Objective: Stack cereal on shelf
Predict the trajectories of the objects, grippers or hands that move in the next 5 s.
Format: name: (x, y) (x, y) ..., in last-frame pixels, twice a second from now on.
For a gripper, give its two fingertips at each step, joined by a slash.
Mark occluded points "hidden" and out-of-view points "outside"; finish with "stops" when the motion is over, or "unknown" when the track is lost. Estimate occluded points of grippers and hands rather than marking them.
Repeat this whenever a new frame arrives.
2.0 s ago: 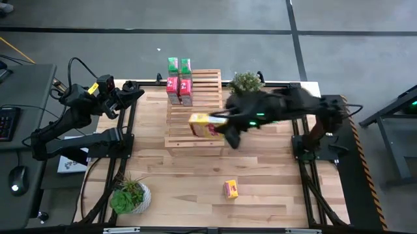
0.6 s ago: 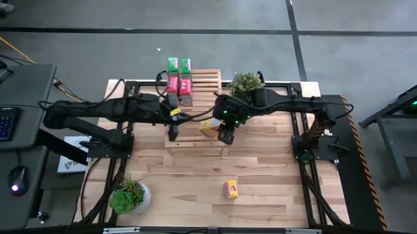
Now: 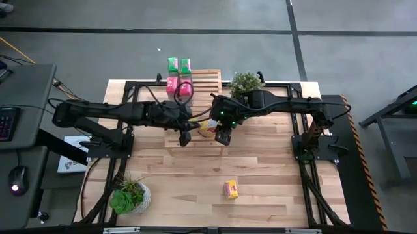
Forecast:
yellow cereal box: (208, 127) (207, 127) (206, 127) (206, 126) (205, 125) (205, 125) (205, 125) (204, 126) (197, 122) (180, 111) (178, 111)
robot's left gripper: (199, 126)/(199, 126) (198, 127)/(198, 127) (194, 128)/(194, 128) (177, 115)/(177, 115) (169, 112)/(169, 112) (166, 111)/(166, 111) (166, 111)/(166, 111) (154, 104)/(154, 104) (140, 95)/(140, 95) (126, 82)/(126, 82) (127, 83)/(127, 83)
robot's right gripper: (215, 132)/(217, 127) (213, 133)/(215, 125) (209, 133)/(212, 122) (223, 136)/(225, 125) (220, 132)/(223, 123) (212, 132)/(215, 122) (207, 133)/(209, 123) (205, 134)/(207, 125) (196, 132)/(198, 126) (174, 116)/(180, 112) (174, 118)/(180, 116)

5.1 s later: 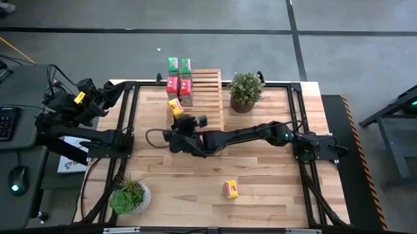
robot's left gripper: (127, 83)/(127, 83) (127, 83)/(127, 83) (127, 83)/(127, 83) (129, 84)/(129, 84) (130, 85)/(130, 85) (138, 91)/(138, 91) (152, 104)/(152, 104) (164, 124)/(164, 124) (162, 118)/(162, 118) (166, 119)/(166, 119) (166, 114)/(166, 114)
robot's right gripper: (174, 116)/(181, 114) (171, 113)/(177, 111) (170, 115)/(176, 112) (170, 119)/(180, 113) (183, 127)/(192, 119) (206, 130)/(210, 122) (220, 130)/(220, 130) (196, 121)/(196, 121) (188, 111)/(188, 111) (185, 106)/(185, 106) (183, 109)/(183, 109)

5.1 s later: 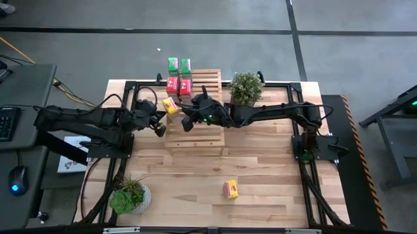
robot's left gripper: (165, 112)/(165, 112) (167, 107)/(167, 107) (160, 106)/(160, 106) (164, 114)/(164, 114) (166, 117)/(166, 117) (151, 108)/(151, 108) (152, 110)/(152, 110) stops
robot's right gripper: (182, 109)/(182, 109) (180, 112)/(180, 112) (186, 114)/(186, 114) (184, 112)/(184, 112) (188, 114)/(188, 114) (240, 149)/(240, 149) (243, 190)/(255, 186) (230, 188)/(244, 184) (224, 191)/(239, 188) (224, 195)/(239, 193) (229, 193)/(237, 191)

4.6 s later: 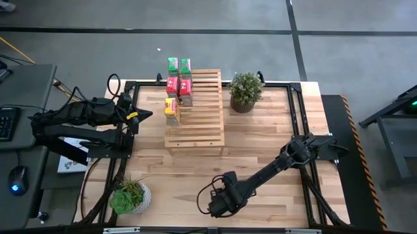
yellow cereal box: hidden hidden (210, 144) (204, 123) (205, 118) stops
robot's right gripper: (224, 194)/(239, 192) (231, 192)/(238, 189) (217, 172)/(221, 167) (201, 119)/(206, 117) (207, 124)/(208, 118) (210, 123)/(211, 115) (204, 121)/(205, 109) (205, 116)/(207, 105) (218, 113)/(221, 102) (221, 109)/(222, 108) (213, 110)/(213, 110)

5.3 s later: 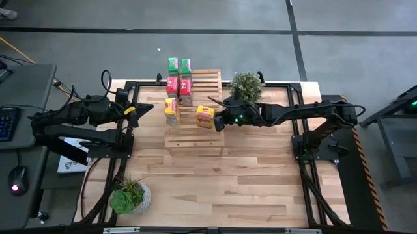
yellow cereal box: (205, 117) (204, 118) (203, 119) (204, 119) (204, 118) (202, 119) (199, 118) (192, 118) (189, 118) stops
robot's left gripper: (153, 106)/(153, 106) (152, 105)/(152, 105) (145, 96)/(145, 96) (180, 140)/(180, 140) (199, 138)/(199, 138) (194, 129)/(194, 129) (184, 126)/(184, 126) (173, 121)/(173, 121) (166, 114)/(166, 114) (164, 112)/(164, 112) (161, 109)/(161, 109)
robot's right gripper: (213, 114)/(213, 114) (212, 121)/(212, 121) (209, 123)/(209, 123) (209, 123)/(209, 123) (209, 123)/(209, 123) (207, 124)/(207, 124) (204, 121)/(204, 121) (199, 121)/(199, 121) (194, 117)/(194, 117) (200, 119)/(200, 119) (196, 136)/(196, 136)

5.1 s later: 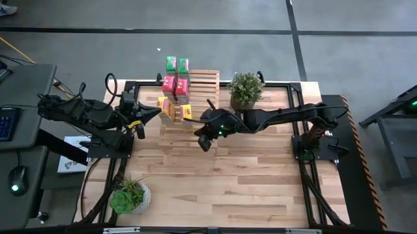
robot's right gripper: (194, 134)/(194, 134) (188, 133)/(188, 133) (185, 128)/(185, 128) (182, 126)/(182, 126) (196, 129)/(196, 129) (194, 120)/(194, 120) (190, 121)/(190, 121) (192, 120)/(192, 120) (190, 107)/(190, 107) (190, 104)/(190, 104) (189, 103)/(189, 103)

